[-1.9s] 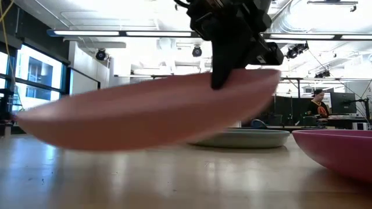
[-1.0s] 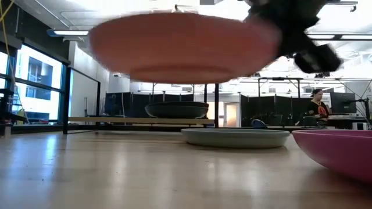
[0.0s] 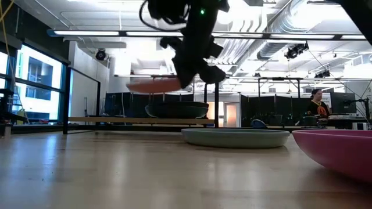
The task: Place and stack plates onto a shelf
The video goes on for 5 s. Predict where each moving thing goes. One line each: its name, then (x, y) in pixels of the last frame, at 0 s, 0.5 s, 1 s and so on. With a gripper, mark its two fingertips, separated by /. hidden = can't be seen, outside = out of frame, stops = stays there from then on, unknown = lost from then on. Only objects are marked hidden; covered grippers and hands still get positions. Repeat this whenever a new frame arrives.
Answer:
salmon orange plate: (156, 86) (162, 90) (169, 95) (173, 98) (177, 101) (177, 105) stops
robot's right gripper: (182, 87)/(182, 87) (192, 94)/(192, 94) (197, 95)/(197, 95) (198, 91)/(200, 92) (192, 80)/(203, 85) (183, 73)/(197, 77) (257, 68)/(267, 70) (246, 3)/(247, 22) outside/(247, 7) (312, 19)/(303, 40) outside/(349, 110)

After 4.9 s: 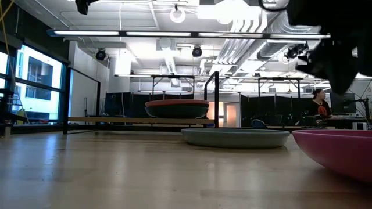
magenta pink plate: (355, 154) (355, 154) (366, 142) (213, 37) (149, 46) (156, 66) (166, 76) (174, 85) (180, 94) (177, 101) (177, 101)
robot's left gripper: outside outside (117, 4)/outside outside outside stops
robot's right gripper: (367, 78)/(344, 92) outside/(370, 153) outside (253, 53)/(253, 53) (175, 59)/(175, 59) (186, 70)/(186, 70) (197, 78)/(197, 78) (200, 82)/(200, 82) (201, 81)/(207, 83) (186, 66)/(197, 68) (229, 54)/(236, 55)

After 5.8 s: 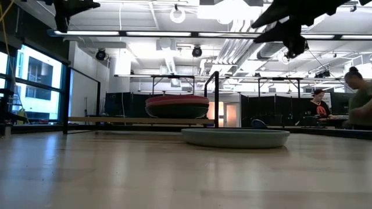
pale green plate: (235, 138) (235, 138) (235, 138) (235, 138) (235, 138) (242, 139) (196, 111) (142, 92) (112, 94) (104, 97) (104, 104)
robot's left gripper: (101, 4)/outside (104, 4)/outside (104, 2)/outside (104, 3)/outside (106, 5)/outside (107, 7)/outside outside outside outside outside outside
robot's right gripper: (252, 30)/(254, 41) (250, 22)/(251, 34) (241, 25)/(242, 37) (259, 94)/(264, 98) (260, 131)/(267, 131) (268, 143)/(271, 143) (241, 105)/(241, 105) (152, 84)/(152, 84) (147, 93)/(147, 93) (133, 98)/(133, 98) (136, 100)/(137, 101)

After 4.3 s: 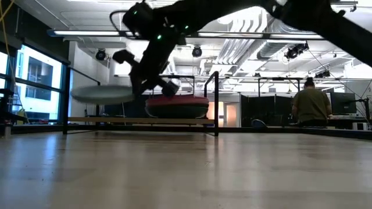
pale green plate: (105, 95) (103, 99) (105, 112) stops
robot's right gripper: (135, 96)/(135, 96) (135, 101)/(135, 101) (137, 100)/(142, 103) (129, 82)/(137, 87) (93, 92)/(94, 92) (103, 115)/(103, 115) (113, 114)/(113, 114) (120, 100)/(120, 100) (161, 55)/(161, 55) (220, 40)/(220, 40) (254, 26)/(254, 26)

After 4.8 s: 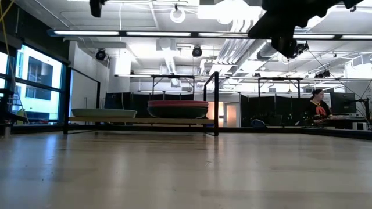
light peach plate: hidden hidden hidden (326, 144) (207, 140) (199, 138) (194, 129) (189, 120) (178, 107) (165, 91) (151, 75)
robot's left gripper: outside outside outside outside (137, 10)/outside (134, 98)/(144, 87) (147, 132)/(160, 128) (153, 136)/(156, 135) (138, 69)/(138, 69) (111, 62)/(111, 62) (116, 77)/(116, 77)
robot's right gripper: (248, 37)/(248, 37) (280, 39)/(280, 39) outside (270, 137)/(270, 137) (204, 106)/(204, 106) (294, 100)/(294, 100) (291, 101)/(291, 101) (286, 101)/(286, 101) (283, 99)/(283, 99) (279, 98)/(279, 98) (241, 55)/(241, 55)

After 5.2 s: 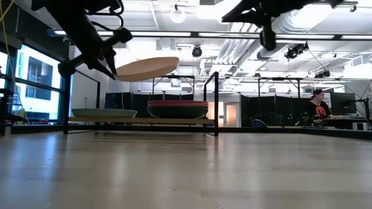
light peach plate: (145, 69) (150, 63) (153, 56) (154, 52) (155, 44) (147, 53) (127, 72) (117, 91) (118, 91) (119, 83) (115, 89)
robot's left gripper: (116, 77)/(116, 77) (121, 75)/(121, 75) (124, 65)/(124, 65) (123, 66)/(125, 65) (115, 38)/(119, 32) (103, 4)/outside outside stops
robot's right gripper: (221, 21)/(221, 21) (183, 39)/(193, 53) (166, 35)/(176, 53) (169, 47)/(170, 49) (180, 42)/(181, 43) (174, 49)/(175, 50) (142, 74)/(143, 74) (132, 97)/(133, 98) (139, 96)/(140, 97) (134, 82)/(135, 83) (129, 87)/(130, 88)

